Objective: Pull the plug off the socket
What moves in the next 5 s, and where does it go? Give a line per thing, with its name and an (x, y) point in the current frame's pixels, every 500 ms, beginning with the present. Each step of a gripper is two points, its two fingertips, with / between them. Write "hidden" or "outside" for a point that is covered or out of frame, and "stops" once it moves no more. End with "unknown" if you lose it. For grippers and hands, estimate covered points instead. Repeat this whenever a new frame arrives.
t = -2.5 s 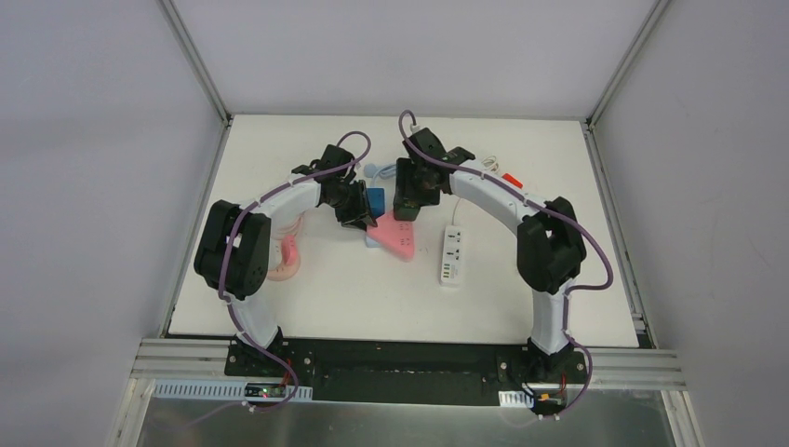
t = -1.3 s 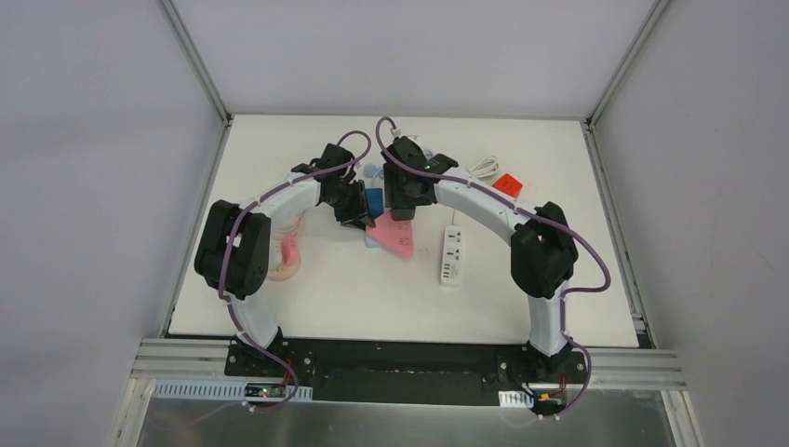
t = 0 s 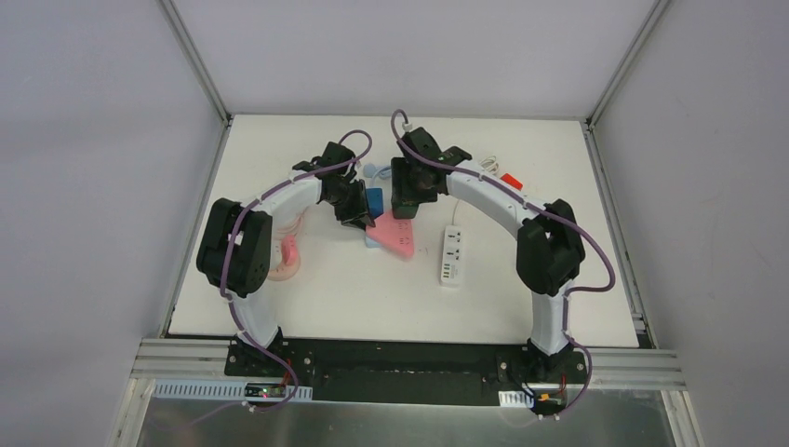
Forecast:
dark green cube adapter: (404, 207) (414, 186) (445, 187) (477, 222) (485, 242) (495, 228) (499, 222) (499, 222) (499, 222) (499, 222) hidden
robot's left gripper: (362, 231)/(369, 229) (362, 230)/(368, 229) (362, 228)/(369, 227) (360, 228)/(376, 225) (358, 228)/(379, 224) (356, 227)/(379, 223) (352, 222)/(377, 218) (348, 220)/(367, 215) (361, 223)/(370, 218) stops
robot's right gripper: (394, 201)/(415, 201) (398, 197)/(418, 197) (424, 170)/(443, 175) (484, 213)/(502, 226) (479, 228)/(499, 243) (479, 193)/(504, 212) (411, 183)/(438, 194) (375, 193)/(402, 199) (368, 200)/(391, 203) stops

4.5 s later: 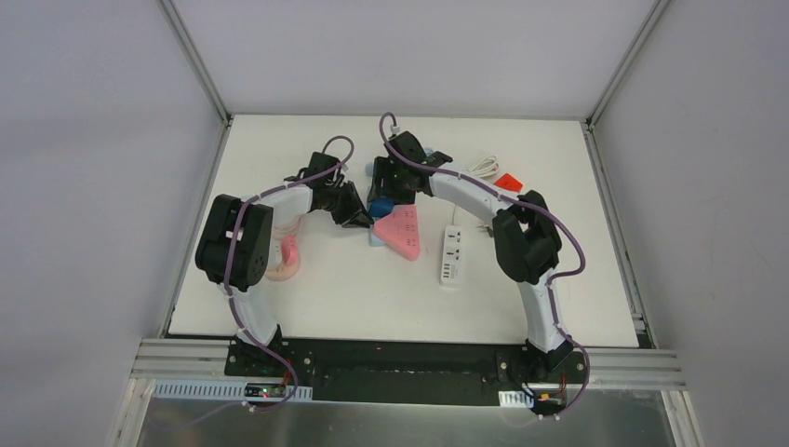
blue cube adapter: (381, 205) (379, 206) (378, 206) (378, 206) (377, 208) (381, 209) (381, 209) (383, 209) (382, 208) (382, 203) (399, 174)
robot's right gripper: (372, 199)/(392, 202) (370, 200)/(391, 201) (369, 200)/(390, 201) (368, 201)/(388, 202) (367, 201)/(389, 201) (371, 204)/(392, 205) (372, 203)/(393, 202) (372, 203)/(393, 201) (375, 200)/(395, 201) (371, 198)/(392, 196) (389, 158)/(410, 161)

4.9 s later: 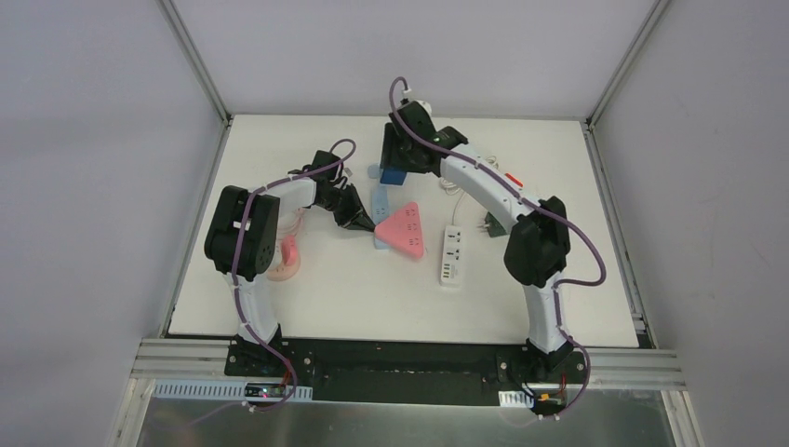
blue cube adapter: (393, 173) (441, 186) (423, 189) (414, 176) stops
pink triangular socket adapter: (403, 230) (403, 230) (403, 230) (403, 230) (403, 232) (402, 235) (398, 231) (390, 228) stops
robot's left gripper: (369, 231)/(371, 230) (366, 231)/(373, 227) (365, 232)/(375, 225) (362, 231)/(375, 224) (364, 221)/(378, 213) (370, 215)/(376, 212) (368, 217)/(371, 216) (365, 219)/(371, 216) (364, 220)/(377, 213) (366, 218)/(373, 215) (365, 219)/(370, 216)
robot's right gripper: (386, 164)/(407, 166) (435, 174)/(452, 183) (422, 175)/(442, 189) (419, 179)/(441, 193) (401, 208)/(422, 221) (401, 217)/(422, 227) (395, 216)/(414, 225) (397, 220)/(402, 224) (394, 218)/(399, 222) stops

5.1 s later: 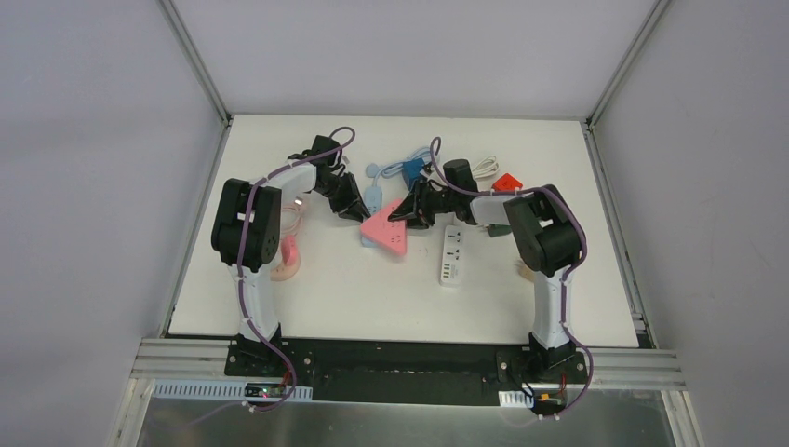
pink triangular socket adapter: (387, 227) (388, 227) (389, 227) (393, 226) (398, 225) (401, 219) (401, 231) (394, 233) (397, 225) (411, 225) (418, 232)
light blue power strip: (371, 216) (372, 217) (374, 218) (378, 219) (384, 219) (387, 215) (385, 226) (378, 234) stops
robot's left gripper: (365, 219)/(370, 216) (364, 220)/(368, 218) (364, 222)/(368, 220) (367, 224)/(372, 222) (370, 234)/(374, 232) (365, 230)/(372, 227) (372, 220)/(389, 210) (370, 228)/(383, 222) (367, 231)/(383, 225) (357, 221)/(386, 214) (315, 190)/(351, 185)
robot's right gripper: (388, 219)/(393, 225) (387, 218)/(391, 224) (388, 219)/(392, 223) (393, 219)/(397, 223) (398, 206)/(402, 212) (401, 208)/(405, 213) (399, 224)/(403, 228) (393, 225)/(396, 229) (394, 218)/(397, 222) (415, 214)/(420, 219) (416, 216)/(427, 226)

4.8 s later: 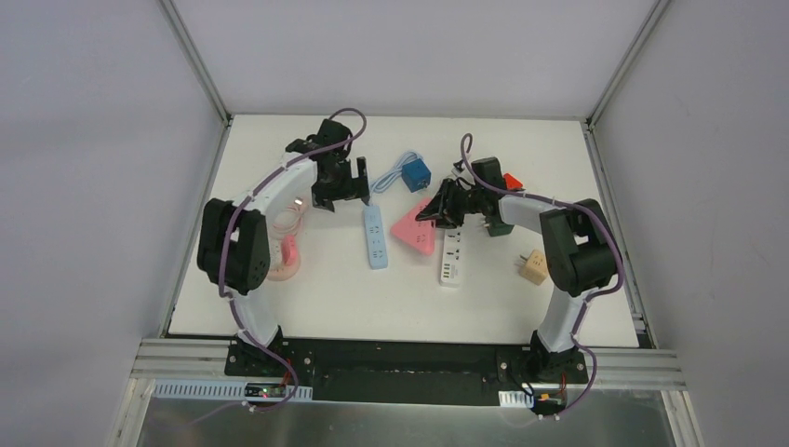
round pale pink socket: (280, 259) (280, 259) (280, 259) (280, 259) (303, 259) (320, 260) (323, 261) stops
small pink plug: (288, 251) (288, 251) (288, 251) (288, 251) (311, 246) (327, 243) (329, 242) (331, 242) stops
white square plug: (272, 253) (272, 253) (272, 253) (272, 253) (297, 255) (315, 256) (318, 256) stops
robot's left gripper: (334, 207)/(367, 202) (299, 187)/(335, 180) (260, 204)/(292, 186) (245, 260)/(265, 237) (272, 258)/(286, 241) (282, 253)/(304, 232) (266, 252)/(283, 238) (289, 277)/(305, 262) (301, 273)/(310, 264) stops
robot's right gripper: (417, 218)/(423, 223) (418, 213)/(436, 226) (431, 195)/(453, 207) (432, 195)/(454, 206) (432, 195)/(454, 206) (426, 194)/(446, 206) (381, 210)/(400, 216) (334, 217)/(354, 220) (327, 228)/(345, 230) (325, 241)/(335, 241) (331, 245)/(336, 244)

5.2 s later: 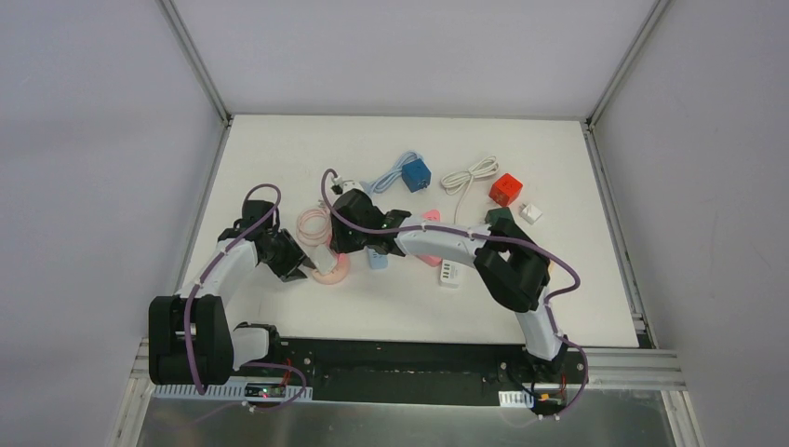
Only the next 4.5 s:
small pink plug: (338, 246) (340, 244) (341, 244) (341, 242) (332, 241) (335, 234) hidden hidden (483, 267) (478, 271)
robot's right gripper: (332, 247)/(337, 245) (335, 244)/(339, 243) (333, 244)/(338, 243) (335, 244)/(339, 243) (327, 238)/(331, 239) (323, 238)/(326, 239) (369, 208)/(373, 209) (456, 220)/(461, 222) (483, 258)/(490, 262) (479, 254)/(497, 266)

